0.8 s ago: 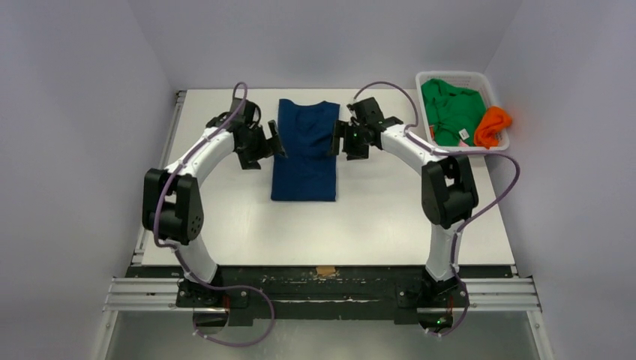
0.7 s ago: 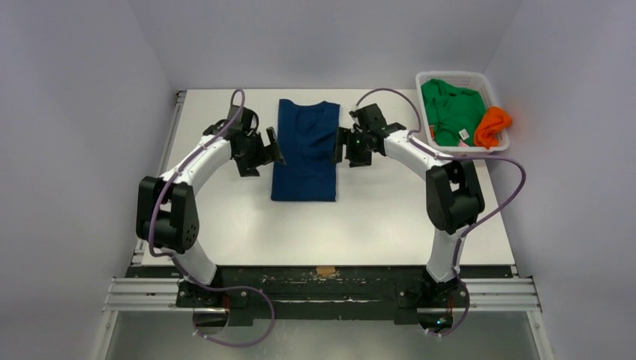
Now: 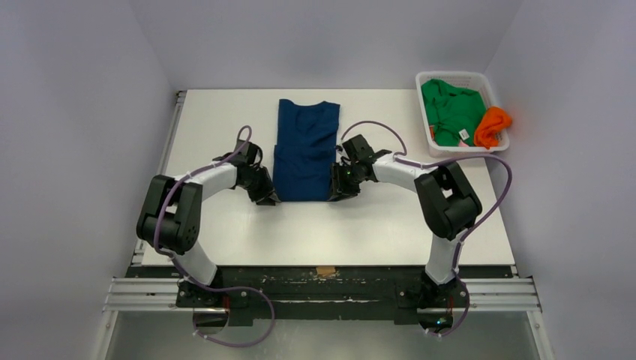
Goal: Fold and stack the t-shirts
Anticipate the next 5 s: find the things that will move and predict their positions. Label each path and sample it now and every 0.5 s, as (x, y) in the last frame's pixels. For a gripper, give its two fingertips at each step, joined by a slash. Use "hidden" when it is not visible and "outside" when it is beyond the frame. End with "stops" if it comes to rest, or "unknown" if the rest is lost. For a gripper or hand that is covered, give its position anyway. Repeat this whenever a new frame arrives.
navy blue printed t-shirt: (305, 150) (308, 158) (312, 163) (314, 156) (314, 152) (314, 152) (314, 152) (318, 151) (290, 147) (234, 127) (212, 123)
robot's left gripper: (277, 203)/(280, 202) (279, 208)/(279, 208) (281, 218)/(281, 218) (284, 153)/(284, 153) (287, 126)/(287, 126) (279, 127)/(299, 120) (279, 153)/(293, 148) (298, 156)/(298, 156) (267, 146)/(267, 146) (202, 120)/(203, 119) (171, 115)/(195, 110)
robot's right gripper: (329, 199)/(335, 199) (334, 205)/(334, 205) (343, 220)/(343, 220) (347, 154)/(347, 154) (347, 133)/(347, 133) (339, 125)/(356, 130) (347, 132)/(367, 137) (348, 140)/(368, 145) (354, 136)/(377, 141) (360, 134)/(384, 139) (361, 135)/(385, 140)

